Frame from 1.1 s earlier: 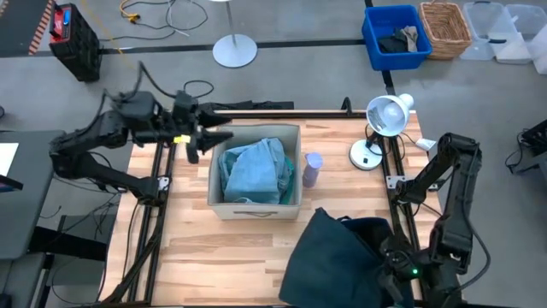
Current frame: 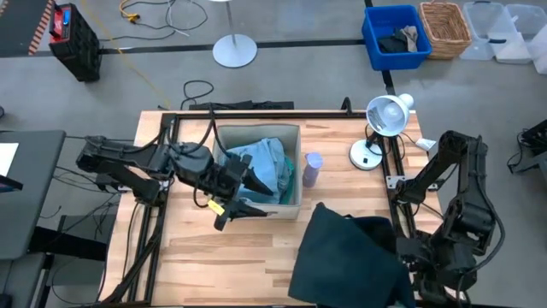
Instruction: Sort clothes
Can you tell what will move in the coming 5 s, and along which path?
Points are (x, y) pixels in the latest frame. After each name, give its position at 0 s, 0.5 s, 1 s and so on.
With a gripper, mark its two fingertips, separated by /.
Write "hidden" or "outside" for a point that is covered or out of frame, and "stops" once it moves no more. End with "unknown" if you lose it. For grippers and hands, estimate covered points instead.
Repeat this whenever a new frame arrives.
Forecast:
robot's left gripper: (272, 196)/(266, 215) (275, 193)/(271, 212) (273, 189)/(270, 208) (271, 191)/(268, 210) (271, 190)/(268, 210) (268, 193)/(264, 212) (234, 158)/(231, 177) (217, 146)/(217, 155) (217, 145)/(217, 145) (220, 152)/(220, 152) (217, 158)/(217, 158)
robot's right gripper: (414, 292)/(412, 273) (339, 270)/(340, 256) (333, 267)/(333, 266) (359, 268)/(359, 268) (344, 264)/(344, 264) (342, 268)/(342, 268) (339, 249)/(339, 249) (298, 192)/(298, 192) (323, 148)/(323, 148) (339, 172)/(339, 172) (344, 176)/(344, 176)

